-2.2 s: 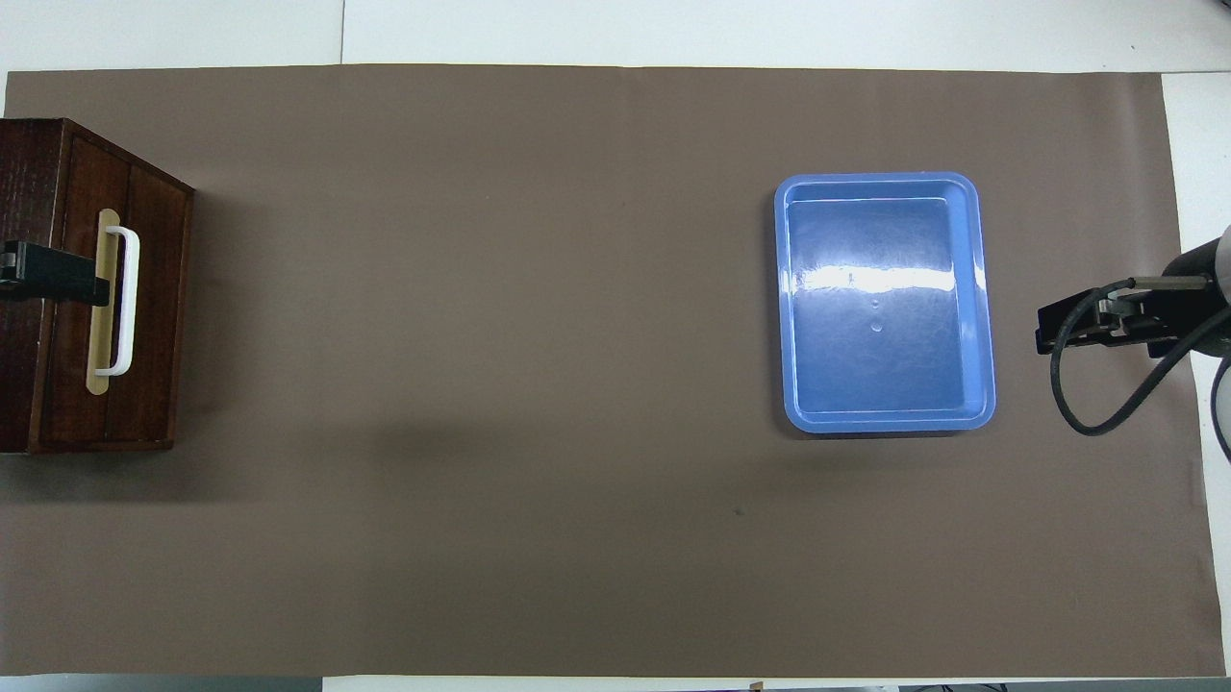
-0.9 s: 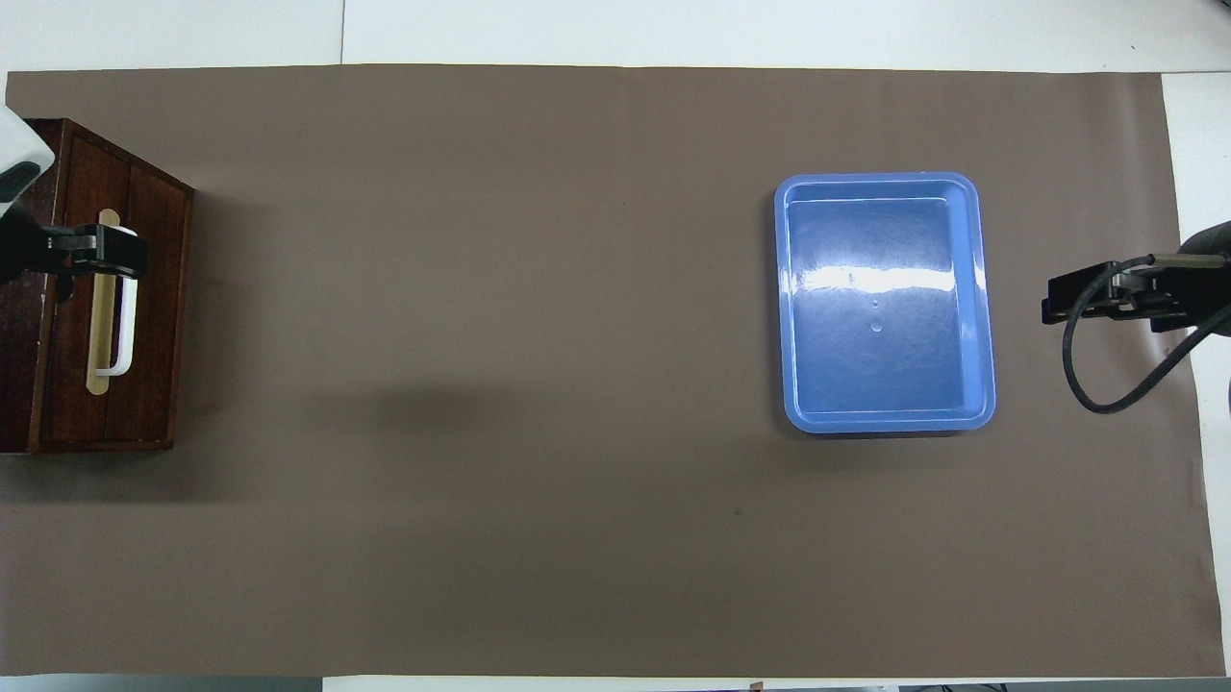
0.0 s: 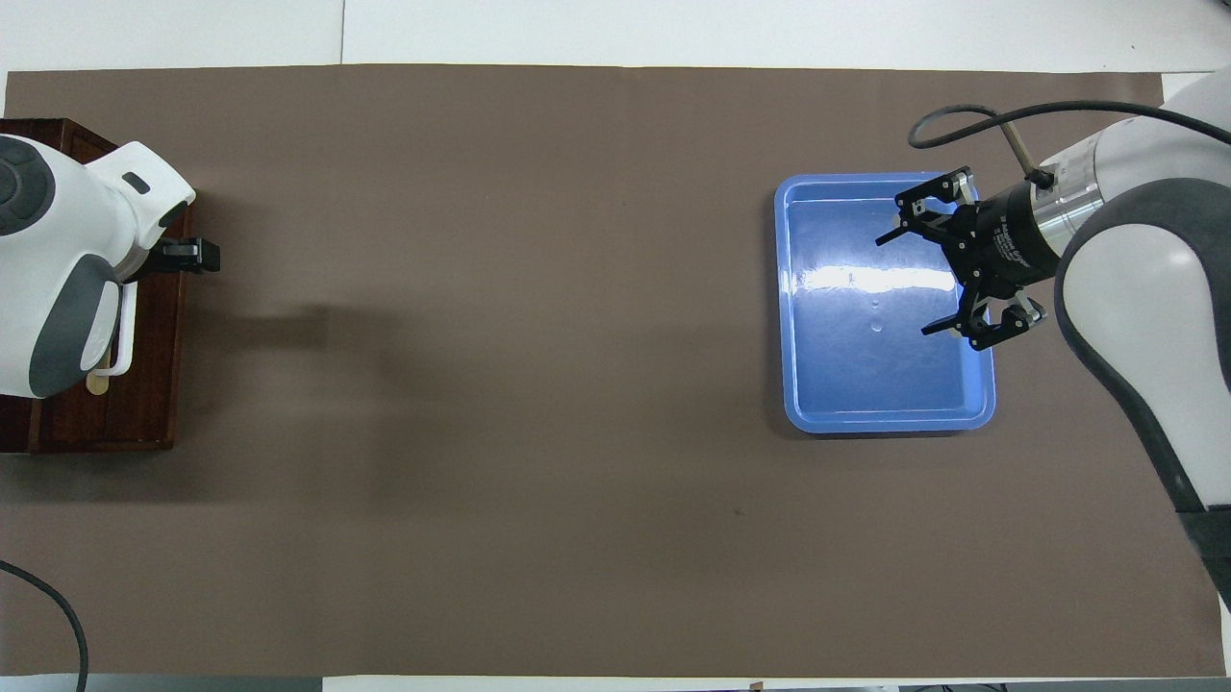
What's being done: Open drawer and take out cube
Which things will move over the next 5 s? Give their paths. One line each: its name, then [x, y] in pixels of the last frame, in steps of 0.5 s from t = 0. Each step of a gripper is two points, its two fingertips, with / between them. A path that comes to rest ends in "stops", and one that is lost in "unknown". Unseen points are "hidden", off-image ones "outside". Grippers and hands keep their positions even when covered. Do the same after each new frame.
wooden drawer with white handle: [27, 292] [27, 292] [51, 292] [132, 292] [148, 292] stops
robot's left gripper: [195, 260]/[104, 259] [214, 265]/[128, 264] [269, 254]/[186, 258] [331, 253]/[251, 260] [350, 255]/[271, 264] [332, 226]/[247, 241] [139, 182]/[61, 243] [96, 186]/[79, 271] [108, 232]/[115, 312] [132, 263]/[139, 340] [144, 270]/[154, 345]
robot's right gripper: [928, 322]/[885, 242] [852, 293]/[828, 208] [781, 286]/[767, 203] [698, 327]/[681, 248] [678, 323]/[661, 243] [674, 309]/[666, 227] [660, 307]/[656, 228] [653, 314]/[646, 235] [647, 319]/[637, 240] stops

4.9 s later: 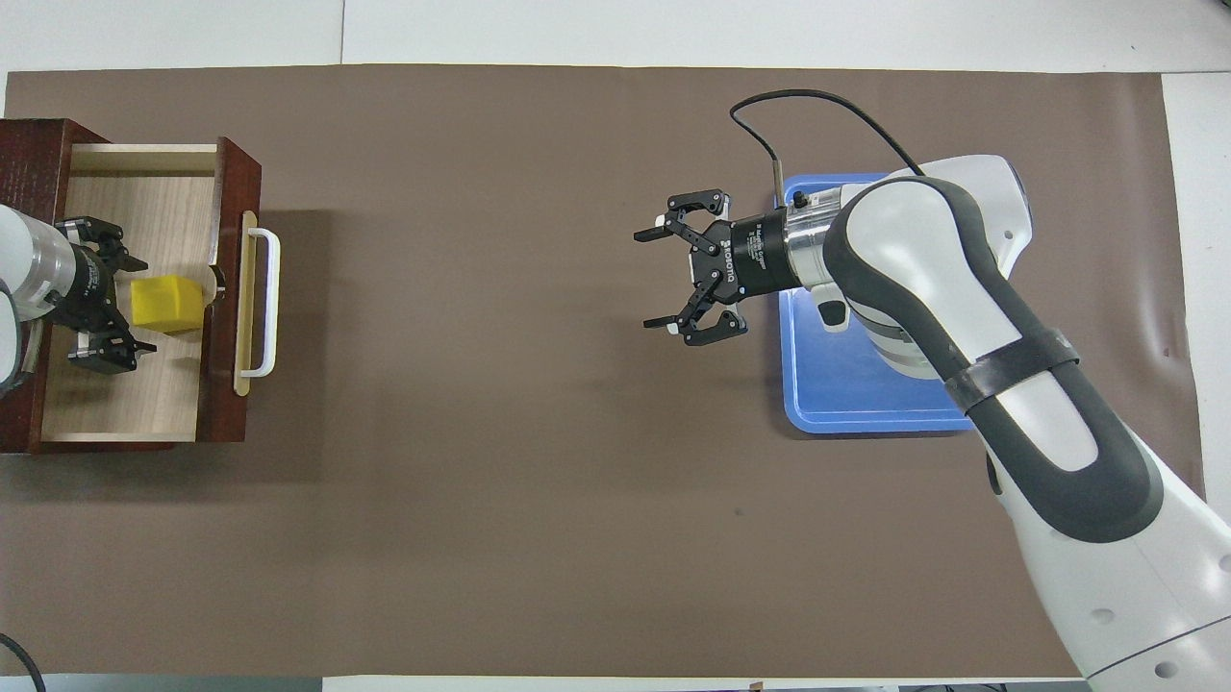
yellow cube: [167, 304] [167, 307] [154, 289] [195, 252] [318, 243] [399, 251] [427, 266] [432, 274] stops
robot's left gripper: [142, 270]/[152, 346] [151, 286]/[157, 330] [113, 244]/[120, 292] [223, 217]/[221, 267] [328, 223]/[340, 269] [381, 230]/[390, 277] [406, 247]/[411, 293] [411, 253]/[416, 300] stops
robot's right gripper: [647, 320]/[637, 240] [652, 317]/[643, 237] [655, 317]/[647, 238] [660, 317]/[652, 238] [653, 322]/[644, 243] [623, 329]/[615, 250] [603, 339]/[595, 260] [555, 352]/[548, 271] [520, 344]/[514, 261] [487, 336]/[481, 253] [472, 333]/[465, 249]

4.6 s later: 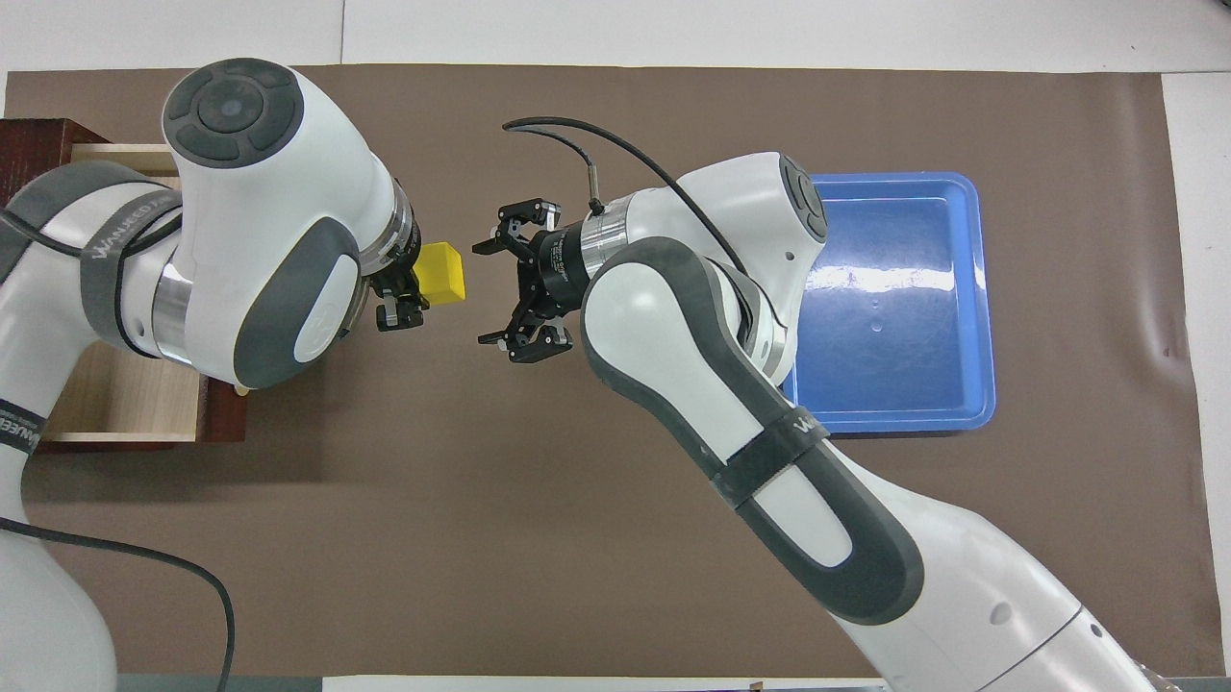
wooden drawer with white handle: [152, 292] [152, 292] [152, 292] [152, 292] [152, 292] [152, 292] [152, 292] [152, 292] [152, 292] [143, 292] [117, 292]
yellow cube: [437, 275] [437, 275] [437, 275] [437, 275] [439, 275] [440, 277] [442, 277] [438, 281] [461, 264] [592, 217] [767, 181]
robot's left gripper: [415, 252]/[420, 298] [415, 251]/[420, 298] [415, 252]/[420, 298] [415, 252]/[420, 298] [416, 253]/[420, 299] [417, 257]/[421, 303] [420, 259]/[423, 305] [396, 230]/[404, 310] [318, 219]/[324, 298] [254, 237]/[255, 313] [194, 229]/[192, 307]
robot's right gripper: [486, 335]/[479, 252] [472, 333]/[464, 249] [474, 320]/[466, 236] [464, 316]/[456, 233] [445, 329]/[437, 246] [438, 315]/[432, 248] [439, 302]/[435, 252] [437, 305]/[434, 256] [444, 298]/[441, 249] [594, 230]/[588, 181] [793, 199]/[788, 150]

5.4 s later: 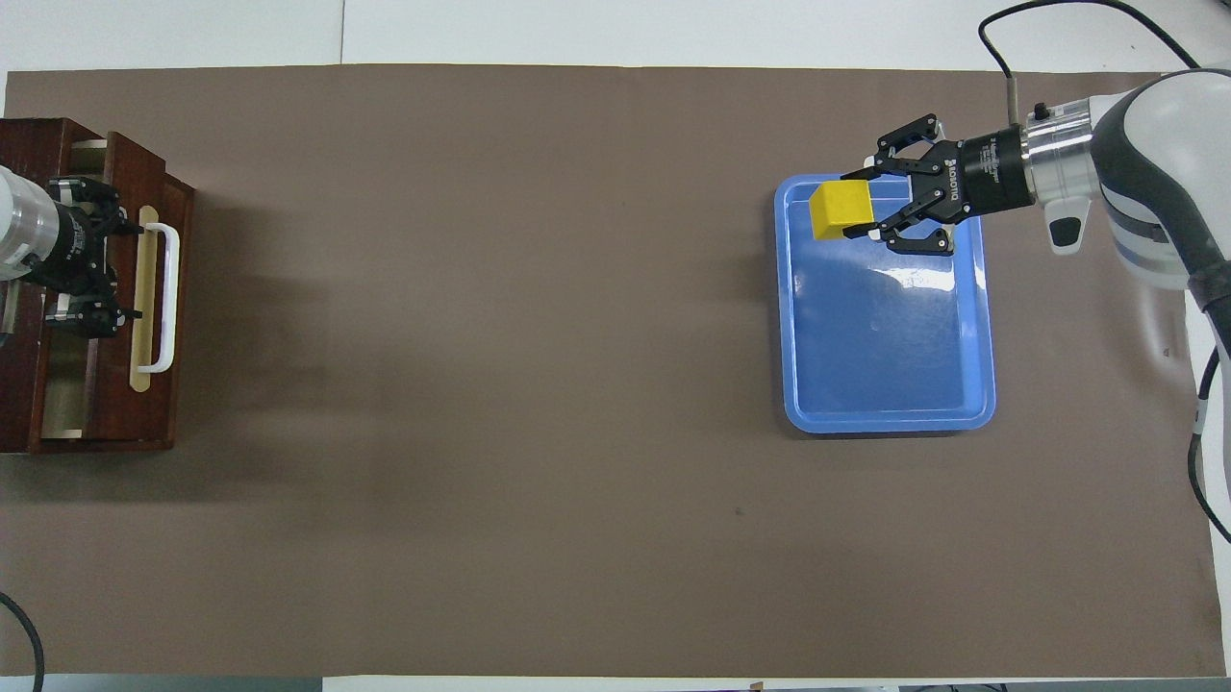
wooden drawer with white handle: [62, 292] [27, 292] stops
yellow cube: [841, 210] [864, 235] [863, 248] [863, 255] [858, 255] [848, 257] stops
robot's left gripper: [109, 230]/[111, 309] [84, 232]/[87, 311] [65, 233]/[31, 317] [83, 313]/outside [128, 326]/[27, 358] [117, 324]/[16, 348] stops
robot's right gripper: [850, 234]/[847, 188] [865, 252]/[866, 210] [863, 273]/[862, 231] [867, 271]/[866, 229] [860, 272]/[860, 231] [848, 273]/[847, 233] [845, 275]/[845, 235] [848, 285]/[847, 226] [868, 289]/[860, 218] [944, 313]/[918, 233] [1068, 342]/[1008, 268]

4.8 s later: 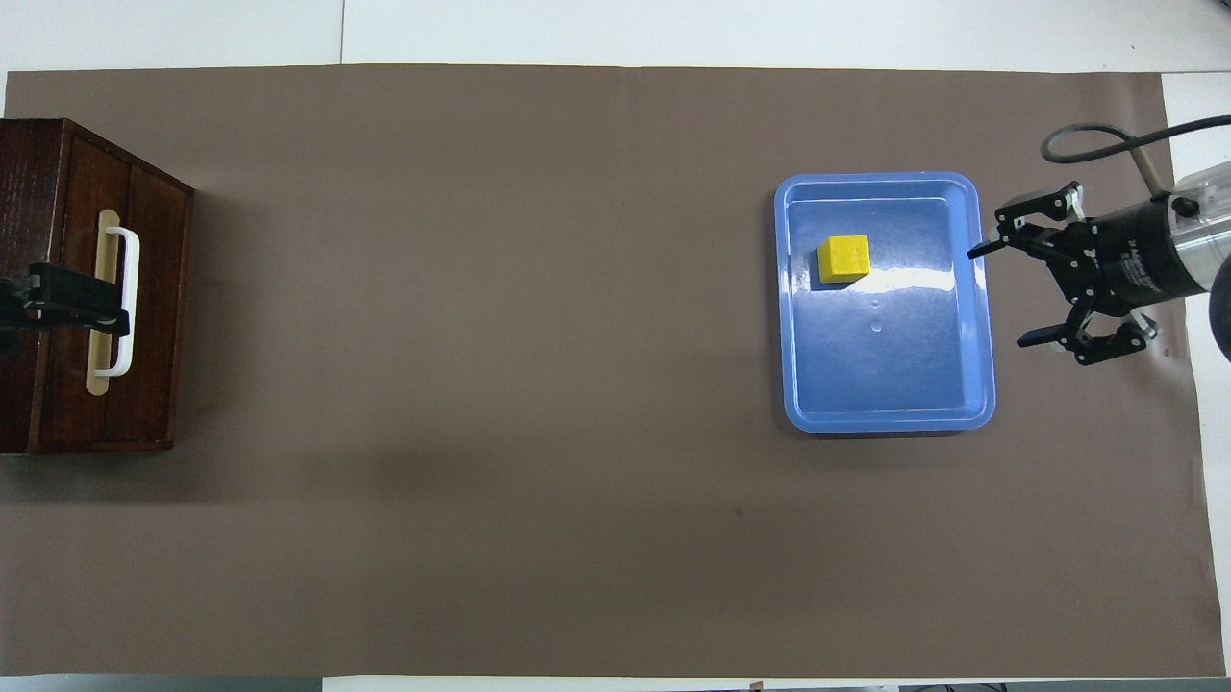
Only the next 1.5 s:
robot's right gripper: [1022, 334]/[976, 254] [1156, 362]/[1067, 316] [1218, 354]/[1111, 341] [1213, 349]/[1106, 346]

